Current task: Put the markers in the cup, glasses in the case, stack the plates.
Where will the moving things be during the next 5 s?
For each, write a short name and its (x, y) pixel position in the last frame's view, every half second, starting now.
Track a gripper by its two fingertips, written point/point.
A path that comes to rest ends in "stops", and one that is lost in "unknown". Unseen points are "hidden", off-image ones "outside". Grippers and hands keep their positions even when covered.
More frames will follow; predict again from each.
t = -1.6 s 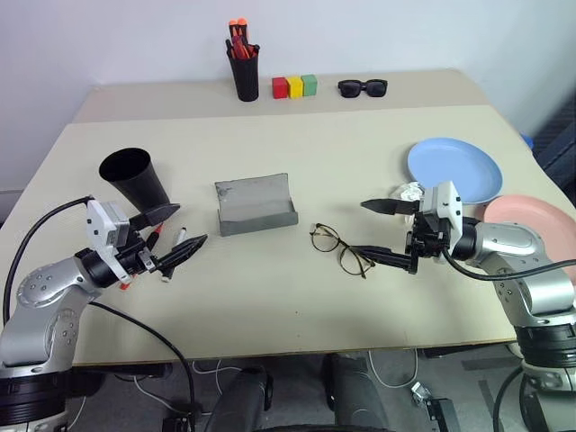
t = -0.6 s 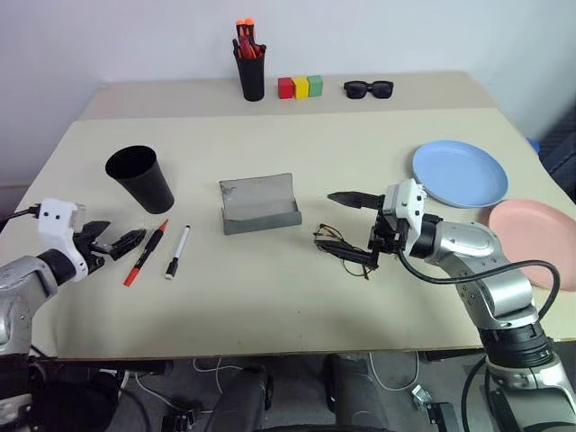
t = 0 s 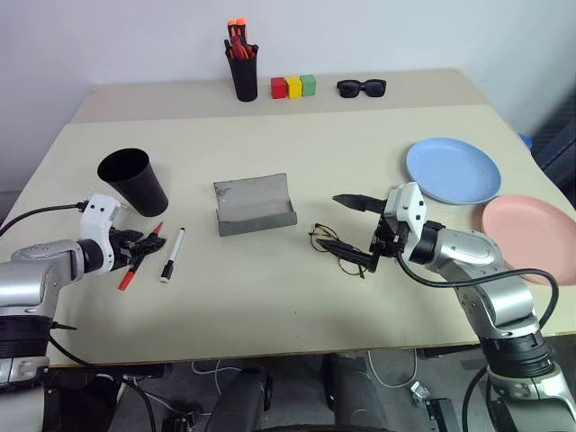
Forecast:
red and black marker: (141, 256) (121, 183) (102, 110) (106, 107) (127, 146) (144, 177) (144, 177) (144, 177) (144, 177) (144, 177) hidden
white marker with black cap: (173, 255) (173, 255) (173, 255) (173, 255) (173, 255) (173, 255) (173, 255) (174, 254) (171, 225) (131, 115) hidden
left gripper: (143, 234)/(166, 240) (119, 158)/(135, 162) (96, 82)/(105, 84) (99, 75)/(112, 80) (122, 102)/(153, 116) (144, 144)/(186, 162) (155, 228)/(193, 232) (166, 253)/(197, 257) (167, 225)/(175, 227) (125, 113)/(135, 115) (96, 123)/(124, 125)
right gripper: (332, 198)/(315, 239) (332, 195)/(315, 237) (332, 192)/(315, 234) (332, 189)/(315, 231) (333, 188)/(316, 229) (334, 186)/(316, 227) stops

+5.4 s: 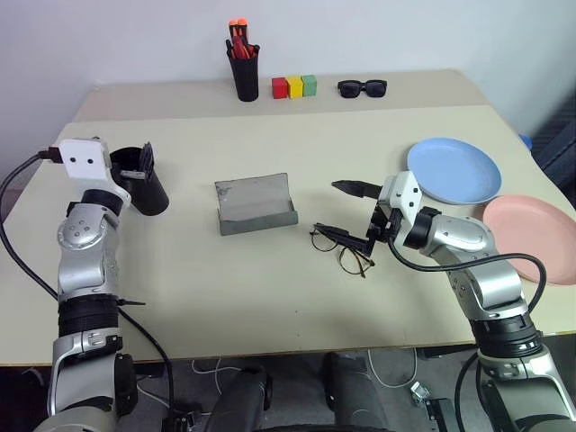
gray glasses case: (255, 205) (255, 205) (255, 205) (243, 214) (233, 231) (231, 246) stops
round-framed eyeglasses: (340, 249) (340, 249) (340, 249) (340, 249) (340, 249) (340, 249) (340, 249) (334, 245) (302, 222) (258, 208) (232, 237)
left gripper: (97, 138)/(148, 142) (220, 167)/(248, 193) (276, 200)/(292, 228) (270, 225)/(273, 230) (261, 239)/(263, 252) (259, 243)/(260, 273) (223, 224)/(233, 267) (198, 224)/(216, 264) (177, 239)/(195, 277) (152, 249)/(172, 285) (149, 237)/(174, 274)
right gripper: (331, 184)/(313, 226) (331, 184)/(314, 225) (333, 182)/(314, 223) (333, 181)/(313, 222) (332, 179)/(312, 222) (334, 188)/(315, 229) (344, 222)/(330, 254) (342, 231)/(334, 244) (308, 211)/(302, 219) (262, 198)/(259, 203) (237, 229)/(234, 233)

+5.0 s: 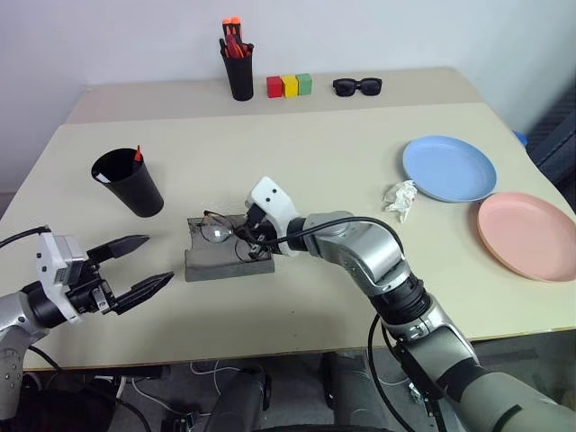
gray glasses case: (231, 246) (234, 251) (238, 248) (235, 249) (233, 254) (232, 267) stops
round-framed eyeglasses: (232, 237) (240, 254) (236, 258) (233, 259) (231, 262) hidden hidden hidden hidden hidden hidden
pink plate: (536, 239) (536, 239) (536, 239) (536, 239) (536, 239) (536, 239) (536, 239) (534, 232) (528, 199) (522, 167) (479, 158)
left gripper: (149, 237)/(174, 274) (162, 220)/(187, 256) (177, 190)/(205, 226) (216, 182)/(219, 185) (216, 215)/(219, 218) (220, 244)/(223, 247) (215, 205)/(229, 224) (216, 181)/(235, 211) (224, 177)/(242, 209) (232, 174)/(249, 207) (230, 172)/(249, 206)
right gripper: (237, 229)/(234, 233) (243, 245)/(240, 251) (250, 185)/(231, 223) (288, 169)/(266, 203) (291, 167)/(267, 201) (288, 168)/(264, 202) (350, 155)/(322, 183) (431, 161)/(399, 182) (453, 158)/(435, 174) (475, 155)/(470, 165) (442, 152)/(428, 165)

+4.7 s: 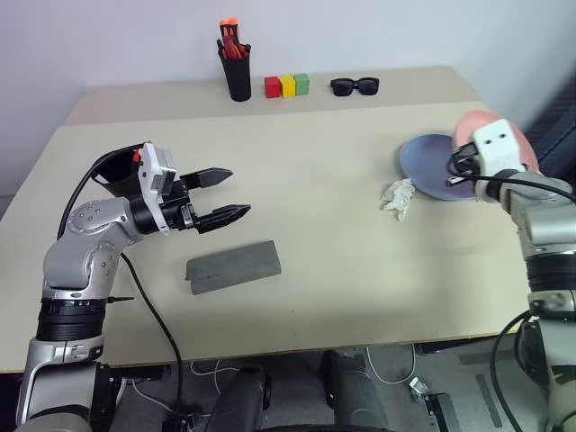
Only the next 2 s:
pink plate: (496, 154) (468, 161) (451, 165) (448, 165) (445, 165)
crumpled white tissue: (401, 200) (401, 200) (407, 195) (421, 181) (435, 168)
right gripper: (458, 150)/(455, 160) (431, 153)/(411, 168) (418, 154)/(393, 171) (427, 153)/(413, 169) (436, 153)/(434, 167)

